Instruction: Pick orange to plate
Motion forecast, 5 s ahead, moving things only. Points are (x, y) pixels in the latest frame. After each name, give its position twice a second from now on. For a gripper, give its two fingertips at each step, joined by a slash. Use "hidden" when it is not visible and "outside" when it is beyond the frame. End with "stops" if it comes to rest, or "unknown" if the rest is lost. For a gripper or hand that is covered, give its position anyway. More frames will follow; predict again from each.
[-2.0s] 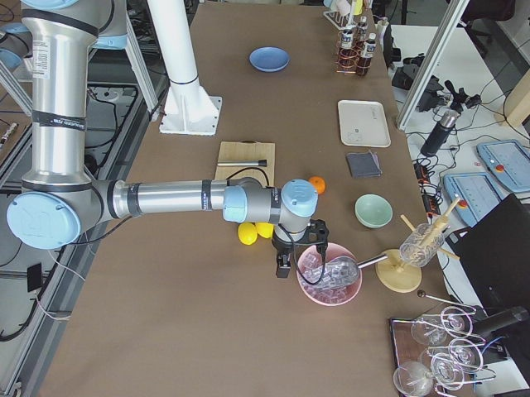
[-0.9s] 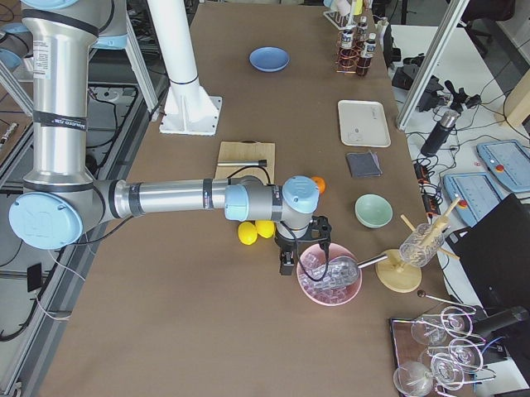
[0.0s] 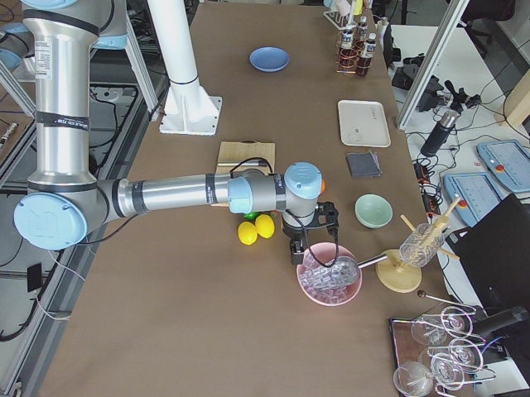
blue plate: (269, 59) (269, 59) (269, 59) (269, 59) (269, 59) (269, 59) (269, 59) (270, 60) (271, 63) (279, 77) (285, 95)
robot's left gripper: outside outside (302, 3)/(297, 9) (288, 20)/(285, 25) (279, 37)/(278, 42) (275, 45)/(273, 50) (274, 50)/(273, 53) (274, 53)/(273, 53) (275, 54)/(275, 54) (291, 69)/(291, 69) (292, 94)/(292, 94)
robot's right gripper: (290, 234)/(294, 261) (296, 229)/(303, 255) (300, 217)/(306, 241) (298, 200)/(300, 222) (295, 195)/(296, 217) stops

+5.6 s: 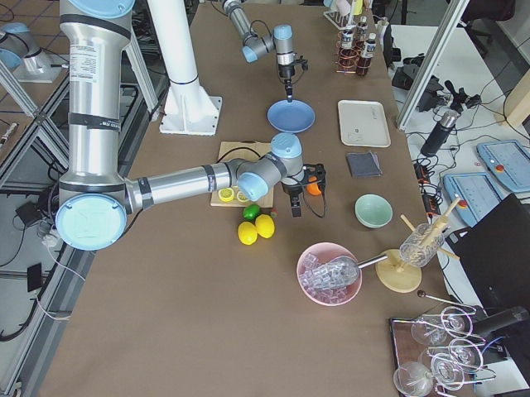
orange: (316, 185) (316, 185) (316, 185) (316, 185) (316, 185) (316, 184) (316, 178) (316, 172) (311, 158) (302, 139) (293, 119)
robot's left gripper: (290, 102)/(290, 103) (304, 75)/(305, 79) (312, 28)/(310, 35) outside/(302, 1) outside outside stops
robot's right gripper: (297, 193)/(298, 214) (307, 180)/(309, 201) (316, 166)/(319, 183) (317, 164)/(319, 181) (317, 171)/(319, 188) (313, 176)/(315, 192) (312, 178)/(313, 194) (313, 175)/(314, 189) (308, 139)/(307, 151) (295, 114)/(292, 124) (290, 110)/(287, 119)

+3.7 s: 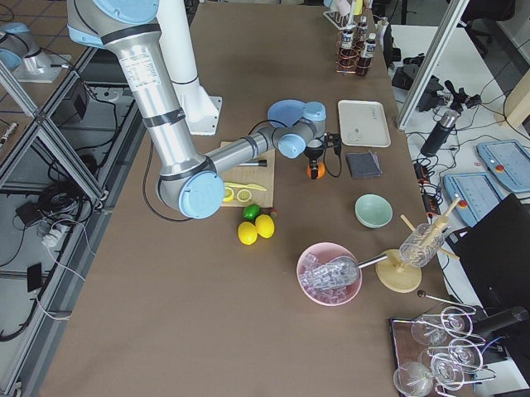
orange: (316, 170) (307, 150) (298, 130) (291, 113) stops
robot's right gripper: (312, 163)/(313, 177) (302, 124)/(300, 135) (292, 111)/(289, 121) (290, 109)/(286, 119) (291, 107)/(287, 119) (304, 101)/(301, 114) (322, 134)/(323, 149) (317, 195)/(325, 215) (297, 238)/(303, 264) (277, 260)/(278, 289) (271, 264)/(270, 294)

